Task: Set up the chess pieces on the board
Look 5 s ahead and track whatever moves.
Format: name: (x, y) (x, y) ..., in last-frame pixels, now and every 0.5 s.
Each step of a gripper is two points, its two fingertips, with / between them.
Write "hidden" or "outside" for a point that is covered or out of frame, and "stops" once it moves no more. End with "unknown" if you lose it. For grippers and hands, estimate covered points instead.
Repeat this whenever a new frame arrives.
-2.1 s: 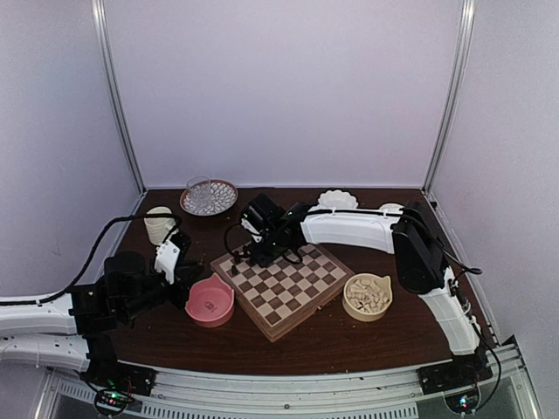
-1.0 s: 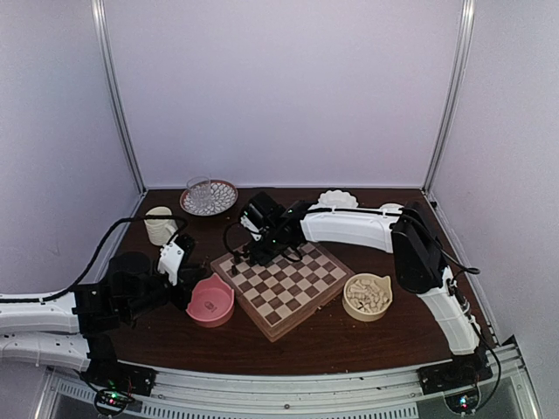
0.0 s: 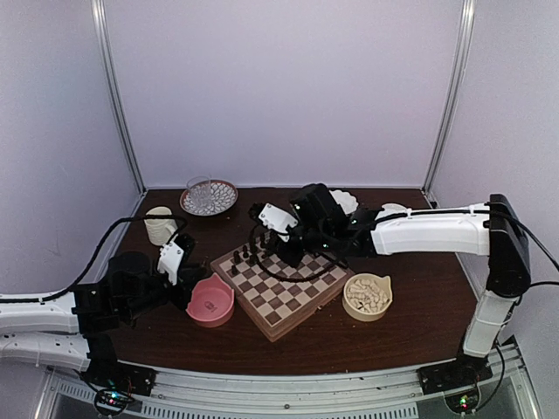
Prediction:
tall dark chess piece: (204, 264) (198, 261) (195, 261) (193, 260) (191, 258) (190, 258) (190, 258) (190, 258) (191, 259) (197, 266) (207, 284)
robot's left gripper: (200, 266)/(204, 269) (195, 262)/(199, 265) (192, 263)/(196, 266) (190, 262)/(194, 265) (187, 260)/(192, 263) (187, 260)/(191, 263) (187, 260)/(191, 263) (187, 260)/(191, 263) (187, 260)/(191, 263) (195, 267)/(199, 270) (204, 281)/(208, 284)
robot's right gripper: (267, 247)/(273, 237) (269, 258)/(269, 240) (271, 273)/(267, 259) (268, 266)/(264, 255) (267, 263)/(262, 252) (268, 259)/(264, 249) (268, 258)/(265, 252) (267, 257)/(265, 253) (273, 269)/(272, 265) (273, 280)/(273, 275) (282, 294)/(283, 290)

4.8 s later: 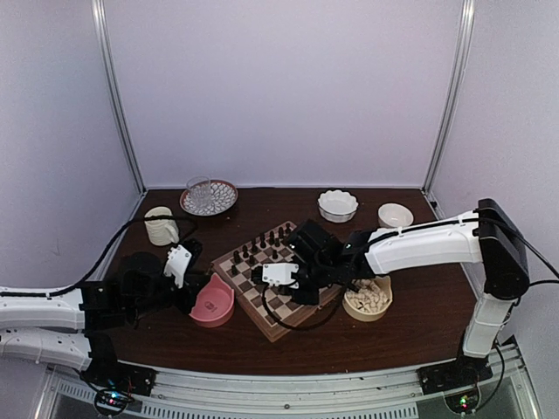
tall dark chess piece: (208, 275) (206, 303) (216, 306) (220, 304) stops
dark chess pawn: hidden (281, 287) (272, 287) stops
robot's left gripper: (204, 274)/(208, 277) (201, 304)/(204, 306) (204, 308)/(213, 316) (199, 296)/(214, 308) (200, 292)/(214, 306) (220, 260)/(234, 269) (212, 248)/(228, 258) stops
robot's right gripper: (282, 294)/(282, 290) (281, 290)/(282, 286) (270, 285)/(271, 281) (266, 291)/(271, 281) (265, 265)/(275, 254) (279, 264)/(289, 258) (279, 264)/(288, 259) (276, 260)/(281, 256) (275, 256)/(279, 254) (272, 254)/(275, 251) (270, 253)/(275, 250)

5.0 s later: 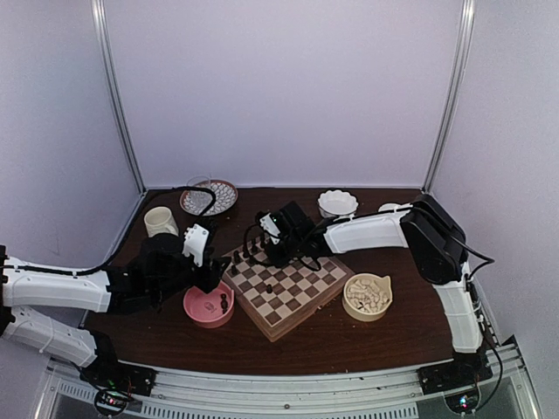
dark chess pawn: (269, 289) (269, 289) (269, 289) (269, 289) (269, 289) (266, 289) (264, 286) (261, 275) (257, 264) (257, 258) (258, 256)
robot's right gripper: (269, 254)/(275, 249) (273, 259)/(282, 252) (268, 287)/(276, 275) (267, 299)/(274, 287) (267, 296)/(274, 286) (267, 293)/(272, 285) (268, 286)/(271, 282) (264, 259)/(268, 257) (259, 259)/(263, 256) stops

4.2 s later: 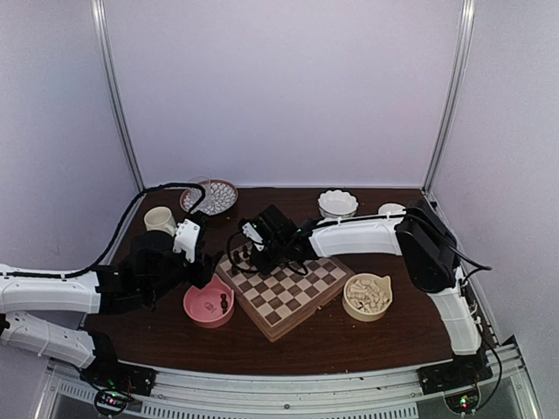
robot's left gripper: (205, 243)/(222, 252) (205, 243)/(222, 252) (205, 243)/(222, 252) (205, 243)/(222, 253) (205, 242)/(222, 252) (194, 255)/(225, 271) (198, 269)/(211, 277) (203, 292)/(221, 298) (210, 296)/(228, 301) (215, 294)/(221, 296) (209, 286)/(213, 287)
robot's right gripper: (259, 259)/(262, 256) (260, 256)/(264, 253) (259, 255)/(263, 252) (257, 254)/(262, 249) (263, 250)/(271, 243) (305, 248)/(325, 233) (322, 254)/(354, 236) (323, 254)/(355, 237) (321, 253)/(352, 237) (324, 248)/(356, 232) (326, 249)/(357, 233)

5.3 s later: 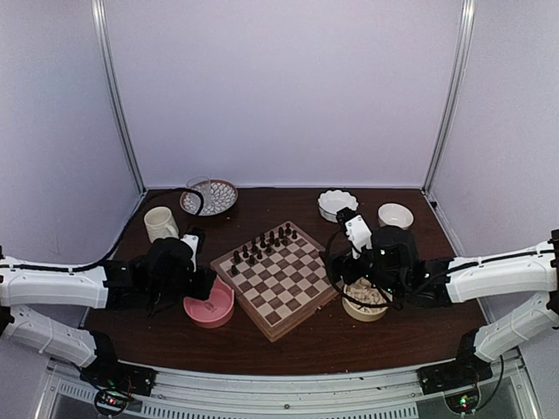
robot's left gripper: (211, 274)/(215, 274) (250, 267)/(252, 267) (272, 265)/(274, 265) (273, 264)/(275, 265) (276, 267)/(278, 268) (276, 267)/(277, 267) (267, 261)/(269, 261) (257, 265)/(259, 264) (259, 273)/(261, 271) (260, 275)/(262, 274) (262, 278)/(264, 277)
robot's right gripper: (319, 255)/(347, 238) (287, 289)/(306, 265) (272, 301)/(289, 275) (267, 294)/(281, 276) (270, 286)/(278, 277) (268, 294)/(275, 284) (266, 294)/(278, 280) (263, 302)/(280, 279) (260, 303)/(275, 281) (261, 302)/(272, 286) (260, 299)/(271, 282)

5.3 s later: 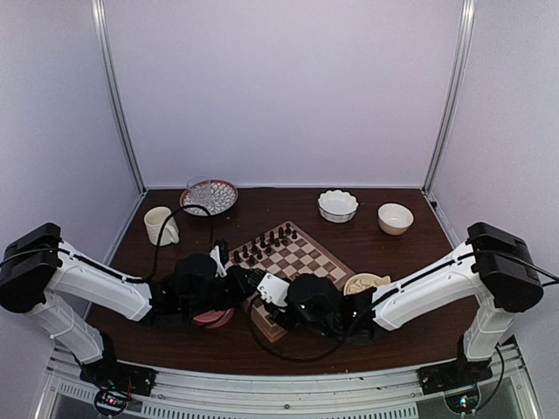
robot's left gripper: (262, 278)/(264, 276) (260, 276)/(263, 274) (240, 257)/(243, 257) (239, 261)/(242, 262) (231, 256)/(234, 257) (230, 256)/(234, 257) (230, 255)/(233, 256) (229, 257)/(233, 258) (229, 257)/(233, 258) (227, 256)/(231, 257) (219, 255)/(222, 255)
robot's right gripper: (262, 298)/(269, 287) (265, 294)/(267, 291) (272, 278)/(274, 275) (288, 285)/(290, 282) (302, 303)/(304, 299) (300, 305)/(306, 294) (300, 301)/(306, 293) (302, 300)/(304, 296) (301, 303)/(305, 296) (300, 299)/(301, 297) (282, 279)/(283, 277)

